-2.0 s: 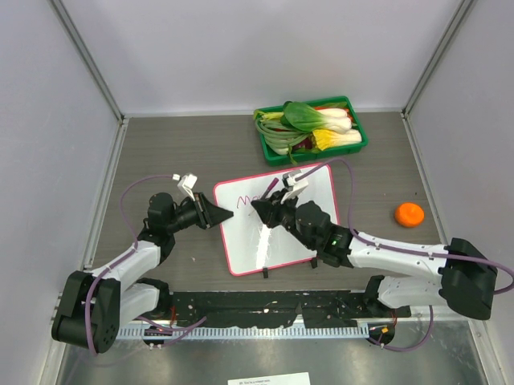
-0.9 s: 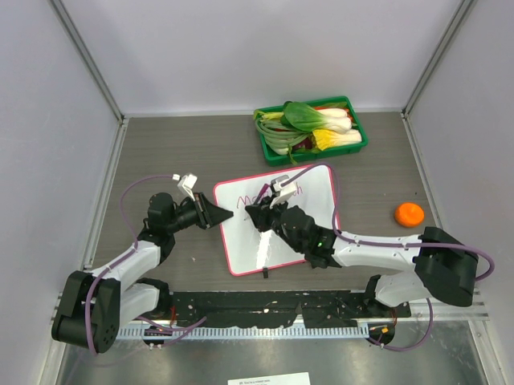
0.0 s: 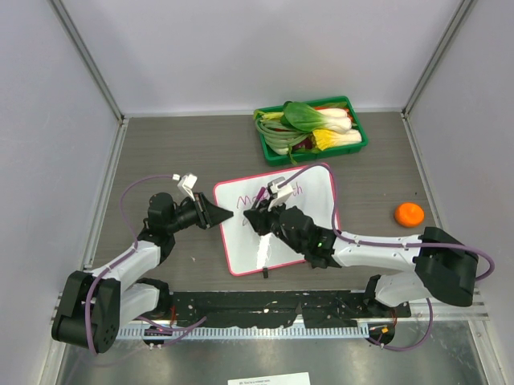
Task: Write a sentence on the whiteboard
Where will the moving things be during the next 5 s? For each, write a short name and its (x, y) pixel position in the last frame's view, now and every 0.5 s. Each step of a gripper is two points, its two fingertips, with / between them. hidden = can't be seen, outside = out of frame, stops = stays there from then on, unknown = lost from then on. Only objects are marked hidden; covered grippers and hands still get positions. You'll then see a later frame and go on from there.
purple marker pen: (253, 206) (258, 205) (260, 202) (259, 202) (259, 204) (259, 205) (263, 205) (261, 199) (264, 198) stops
robot's right gripper: (247, 211)/(249, 210) (250, 210)/(253, 209) (252, 206)/(255, 205) (253, 206)/(256, 205) (252, 208)/(255, 207) (253, 209)/(256, 208) (257, 209)/(260, 208) (255, 203)/(258, 202) (253, 205)/(256, 204) (258, 202)/(261, 201) (260, 205)/(263, 204)

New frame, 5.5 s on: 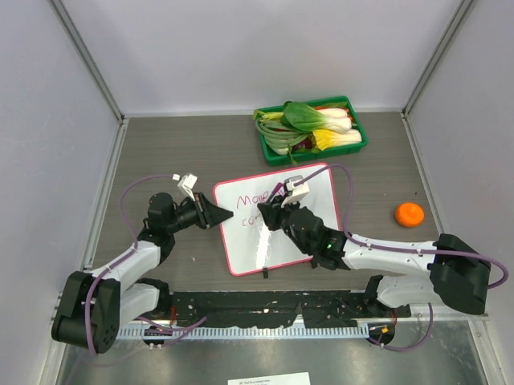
purple marker pen: (267, 201) (268, 202) (270, 205) (271, 199) (272, 200) (274, 202) (275, 202) (275, 198) (275, 194) (274, 197) (275, 204)
robot's right gripper: (261, 203)/(264, 203) (261, 205)/(264, 204) (263, 209)/(266, 208) (264, 201)/(267, 201) (265, 201)/(268, 201) (266, 207)/(269, 206) (269, 202)/(272, 201) (269, 196)/(272, 196) (269, 196)/(272, 195) (267, 201)/(270, 200) (269, 209)/(272, 208)

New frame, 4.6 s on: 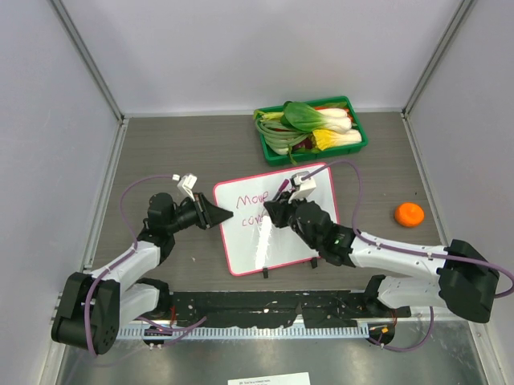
purple marker pen: (274, 199) (275, 206) (275, 203) (274, 196) (274, 194) (275, 195) (279, 195) (281, 194) (281, 196) (282, 200) (284, 194)
robot's right gripper: (267, 203)/(270, 202) (269, 211)/(272, 210) (267, 213)/(269, 212) (268, 198)/(271, 197) (266, 200)/(268, 200) (266, 200)/(269, 200) (271, 200)/(274, 200) (274, 197)/(277, 197) (274, 200)/(276, 200) (274, 205)/(277, 204) (276, 200)/(279, 199)

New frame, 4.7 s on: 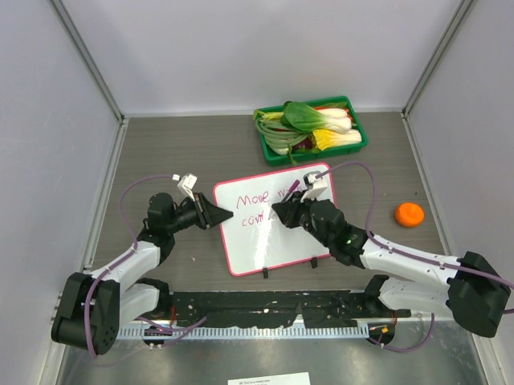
purple marker pen: (283, 200) (285, 189) (287, 189) (287, 190) (287, 193) (286, 197) (286, 198) (288, 197) (290, 193) stops
robot's right gripper: (275, 205)/(278, 204) (276, 194)/(279, 194) (275, 194)/(278, 194) (279, 197)/(282, 197) (281, 199)/(283, 199) (277, 202)/(280, 201) (278, 203)/(281, 203) (281, 204)/(284, 203) (281, 194)/(284, 193) (281, 193)/(284, 192) (282, 197)/(284, 197)

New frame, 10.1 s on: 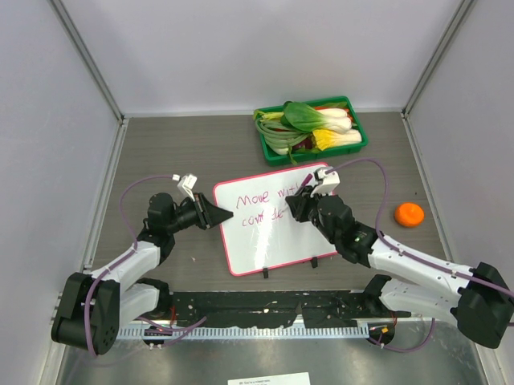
purple marker pen: (296, 193) (298, 197) (299, 195) (300, 193) (301, 193) (302, 197) (303, 194) (306, 190) (307, 190) (308, 193) (307, 196)
robot's right gripper: (289, 197)/(292, 197) (290, 201)/(293, 201) (291, 200)/(294, 200) (293, 196)/(296, 196) (294, 197)/(297, 197) (295, 202)/(298, 201) (295, 198)/(298, 197) (298, 193)/(301, 193) (299, 194)/(302, 194) (300, 196)/(303, 195) (298, 199)/(301, 198)

